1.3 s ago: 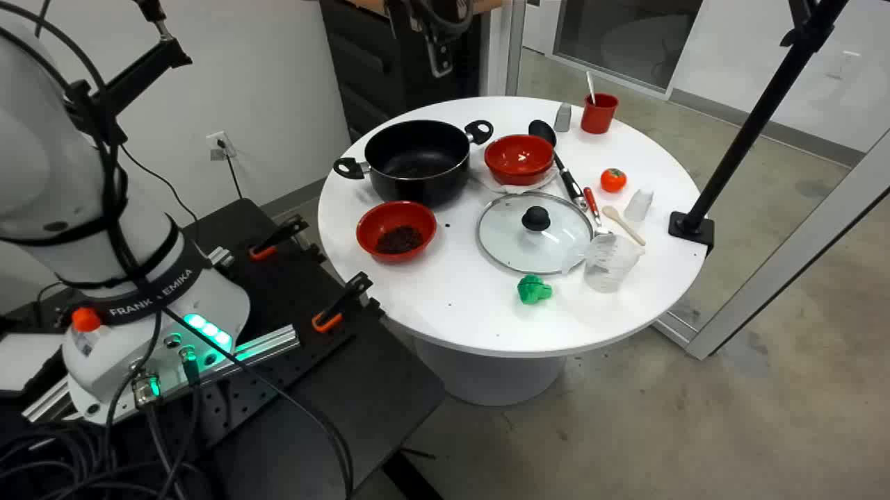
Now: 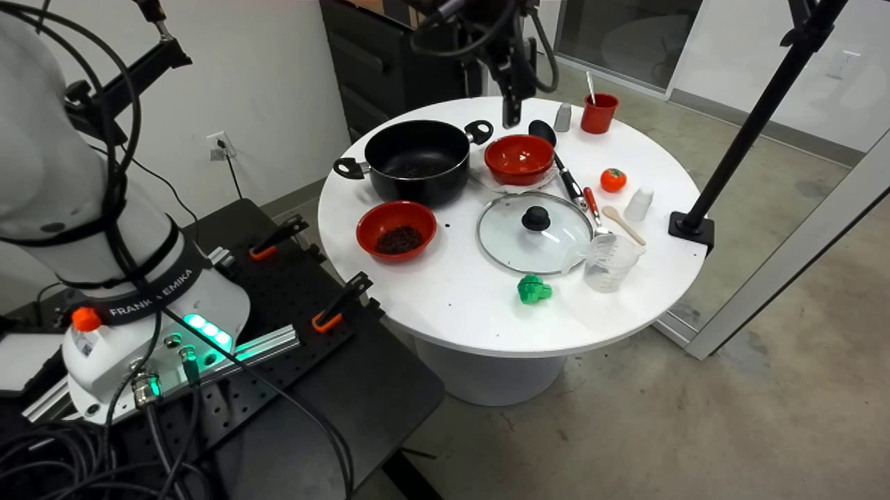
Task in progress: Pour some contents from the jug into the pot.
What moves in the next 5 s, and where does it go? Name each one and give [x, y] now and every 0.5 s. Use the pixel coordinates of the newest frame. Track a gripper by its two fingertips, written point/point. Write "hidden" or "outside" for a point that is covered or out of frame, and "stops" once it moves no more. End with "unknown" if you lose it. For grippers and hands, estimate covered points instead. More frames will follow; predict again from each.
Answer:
clear plastic measuring jug: [608, 261] [608, 261] [608, 261] [608, 261] [608, 261] [608, 261] [607, 260] [610, 251] [617, 231] [610, 153] [526, 137]
gripper: [511, 125]/[478, 99] [560, 188]/[536, 153] [600, 236]/[575, 204] [597, 229]/[572, 200] [588, 257]/[567, 227] [588, 267]/[568, 238] [583, 268]/[574, 255] [587, 262]/[580, 253] [598, 236]/[591, 228] [600, 157]/[588, 151] [527, 124]/[512, 121]

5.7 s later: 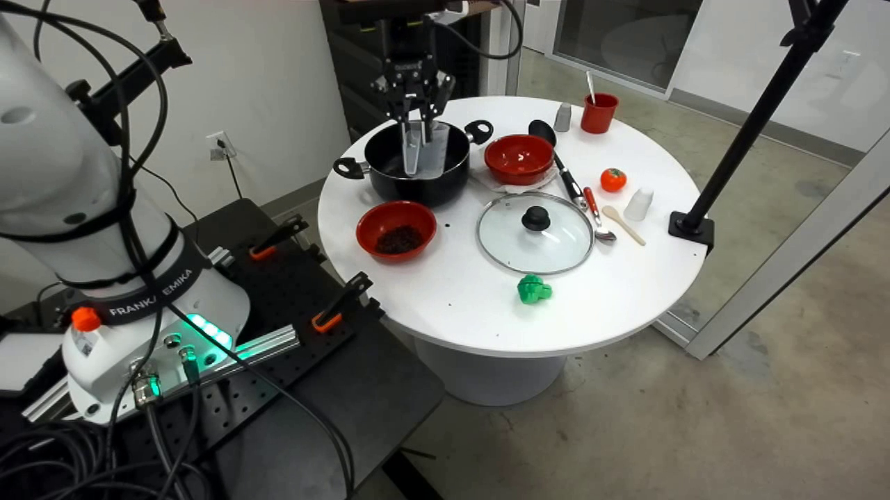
clear plastic measuring jug: [426, 149] [389, 134] [392, 139] [422, 147] [434, 136] [436, 126] [437, 115] [443, 97] [443, 80] [447, 71] [455, 65]
gripper: [428, 146]/[413, 147] [390, 128]/[376, 132] [394, 133]/[381, 138] [422, 145]/[411, 151] [434, 135]/[424, 143] [442, 125]/[435, 135] [432, 117]/[428, 129] [439, 96]/[437, 109] [436, 78]/[437, 92] [437, 69]/[440, 84] [444, 62]/[449, 77]

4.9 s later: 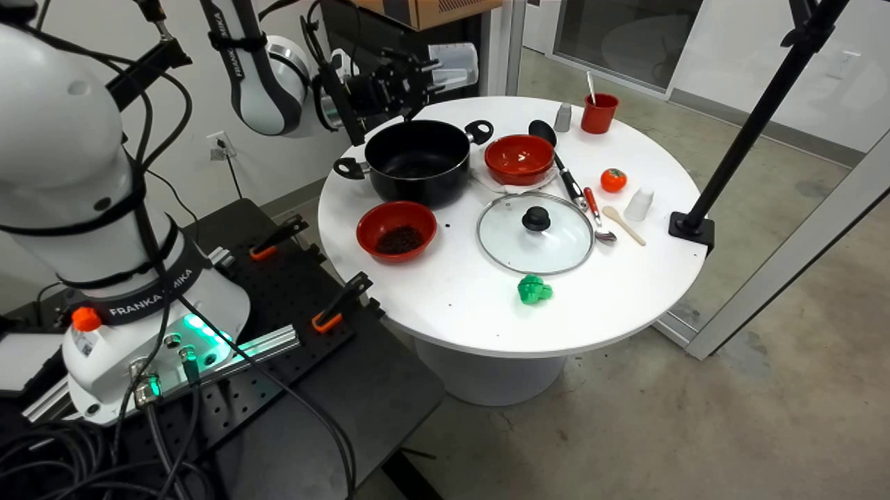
clear plastic measuring jug: [452, 67] [461, 62] [462, 59] [463, 55] [466, 49] [469, 47] [478, 60] [510, 81] [559, 97] [608, 112] [632, 142]
gripper: [442, 64]/[446, 79] [450, 60]/[455, 75] [450, 57]/[456, 72] [450, 54]/[457, 68] [455, 48]/[463, 62] [456, 44]/[465, 57] [465, 63]/[470, 78] [485, 79]/[485, 94] [530, 81]/[524, 94] [621, 96]/[606, 106] [613, 147]/[597, 148]

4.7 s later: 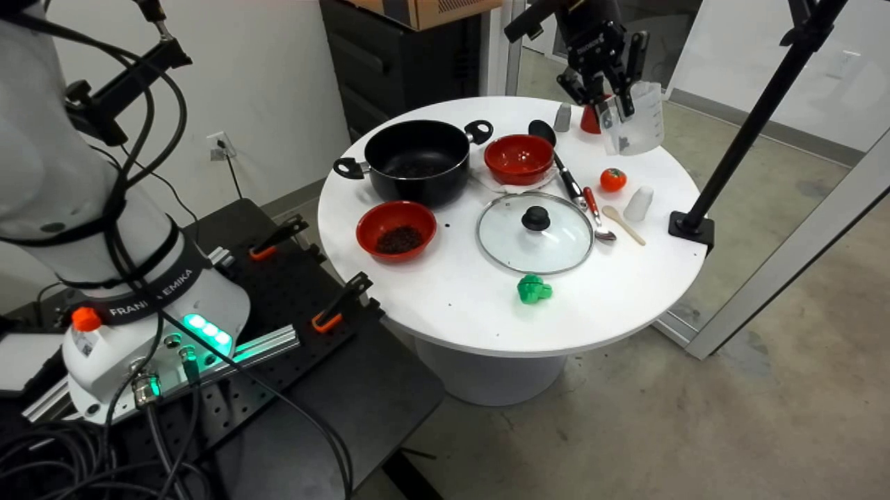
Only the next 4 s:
clear plastic measuring jug: [631, 119] [632, 161] [632, 203] [633, 243] [635, 256] [637, 269] [640, 278] [630, 271] [629, 265]
gripper: [628, 121]/[611, 127] [601, 172]/[587, 169] [613, 227]/[600, 221] [627, 249]/[614, 243] [627, 262]/[614, 256] [646, 252]/[612, 237] [658, 242]/[617, 225] [662, 228]/[621, 212] [666, 210]/[625, 194]

